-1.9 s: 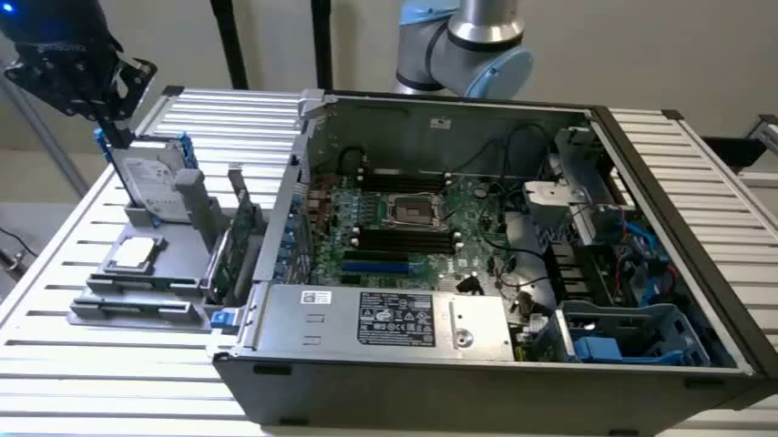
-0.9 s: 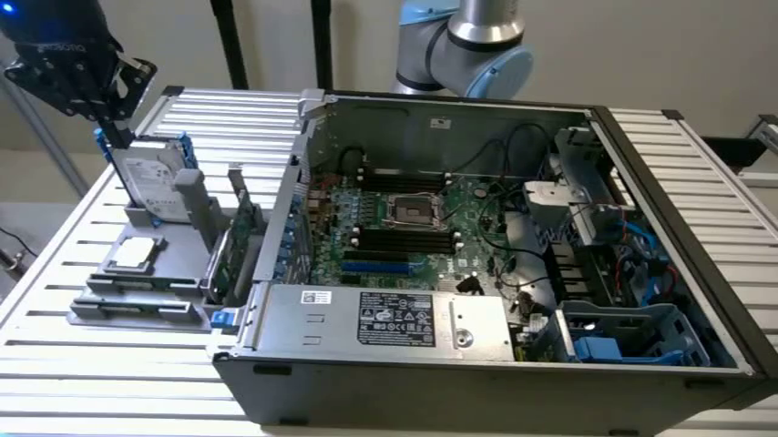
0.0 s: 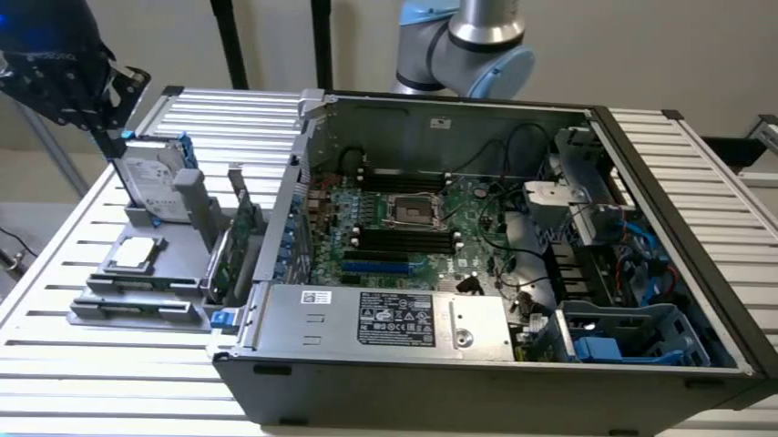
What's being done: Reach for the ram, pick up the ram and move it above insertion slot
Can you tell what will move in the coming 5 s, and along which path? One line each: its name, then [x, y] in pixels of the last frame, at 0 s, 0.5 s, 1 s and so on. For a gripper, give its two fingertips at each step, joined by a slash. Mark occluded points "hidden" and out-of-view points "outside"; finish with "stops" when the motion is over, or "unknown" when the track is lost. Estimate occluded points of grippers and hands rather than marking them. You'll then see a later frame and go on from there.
gripper: [119, 152]/[119, 152] [111, 167]/[110, 167] [102, 185]/[101, 185] [93, 203]/[92, 203] [88, 214]/[87, 214] stops

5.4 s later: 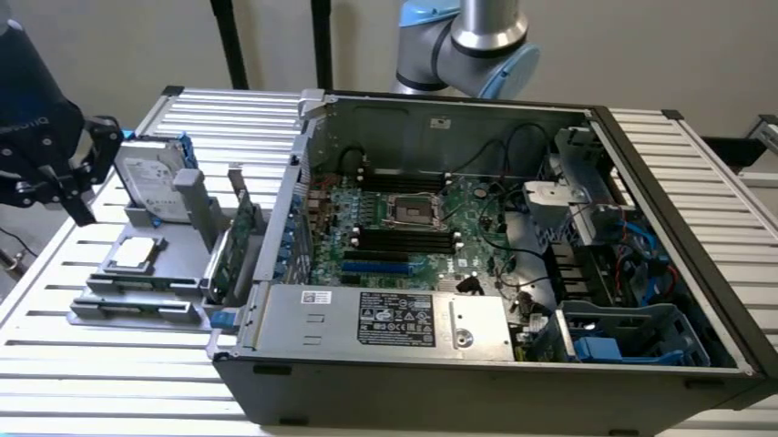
gripper: [87, 219]/[86, 220] [87, 220]/[86, 220] [86, 221]/[86, 221] [86, 221]/[85, 222] [86, 222]/[85, 223] [86, 223]/[86, 223] [88, 225]/[88, 225] [91, 227]/[91, 228] [93, 230]/[93, 230] stops

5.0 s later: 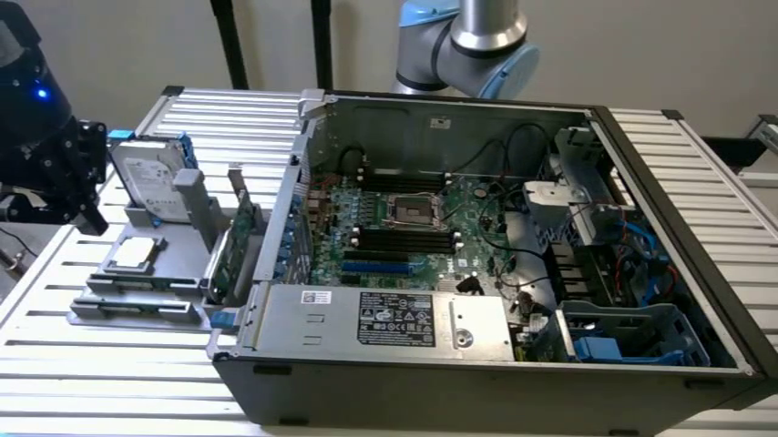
gripper: [97, 232]/[96, 232] [101, 226]/[92, 237] [106, 225]/[91, 245] [109, 231]/[94, 251] [113, 237]/[99, 257] [116, 242]/[102, 262] [119, 248]/[105, 268] [121, 253]/[108, 273] [124, 258]/[111, 278] [127, 264]/[114, 283] [130, 270]/[117, 289]

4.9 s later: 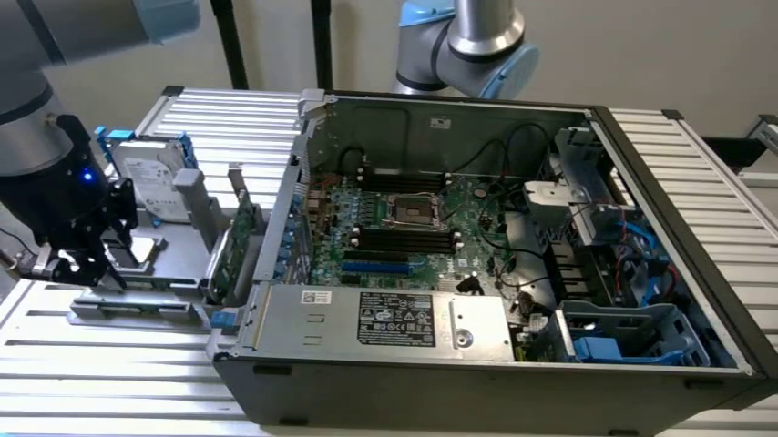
gripper: [129, 268]/[116, 288] [131, 275]/[119, 295] [133, 282]/[121, 302] [136, 287]/[124, 307] [138, 291]/[127, 311] [141, 295]/[130, 315] [143, 298]/[132, 318] stops

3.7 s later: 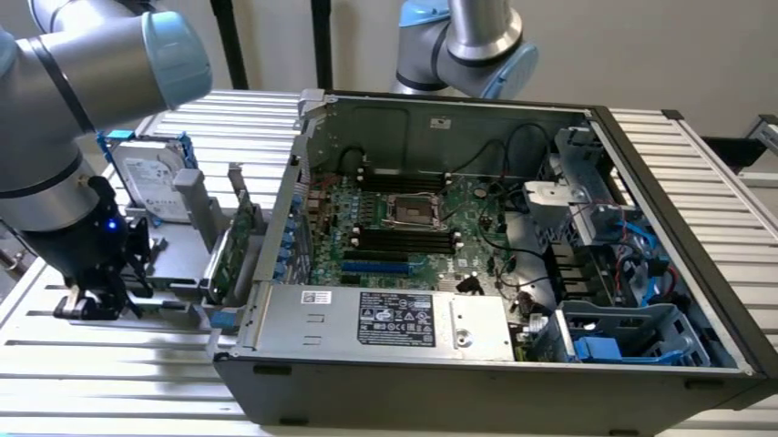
green RAM stick: [132, 308] [132, 308] [132, 308] [132, 308] [132, 308] [132, 308] [132, 308] [131, 305] [126, 298] [121, 291] [116, 282]
gripper: [143, 300]/[132, 320] [143, 300]/[133, 320] [144, 301]/[134, 320] [143, 301]/[135, 318] [141, 305]/[136, 313] [140, 305]/[136, 313] [138, 308]/[137, 310] [138, 307]/[137, 310] [135, 303]/[133, 305] [128, 293]/[126, 295] [120, 282]/[118, 285]

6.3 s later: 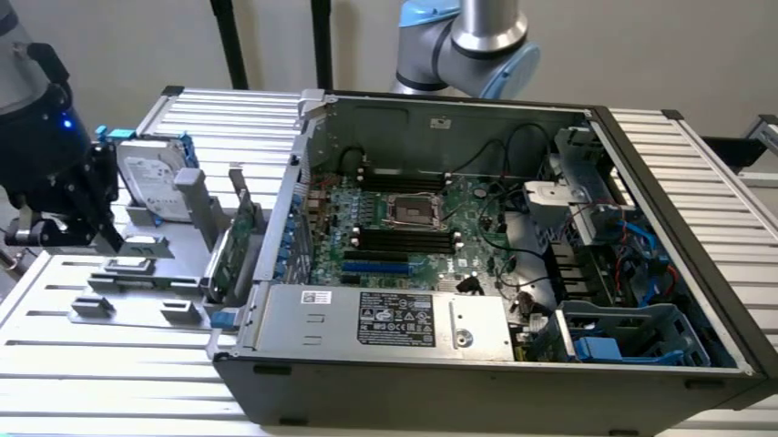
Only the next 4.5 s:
green RAM stick: [106, 246] [112, 233] [119, 220] [125, 206] [146, 201] [167, 196] [188, 192] [212, 190] [237, 189] [263, 189]
gripper: [112, 248]/[111, 250] [112, 232]/[111, 234] [118, 216]/[117, 218] [136, 204]/[134, 207] [156, 196]/[155, 199] [178, 190]/[177, 192] [203, 187]/[202, 189] [228, 186]/[227, 188] [254, 186]/[253, 188] [280, 186]/[279, 188]

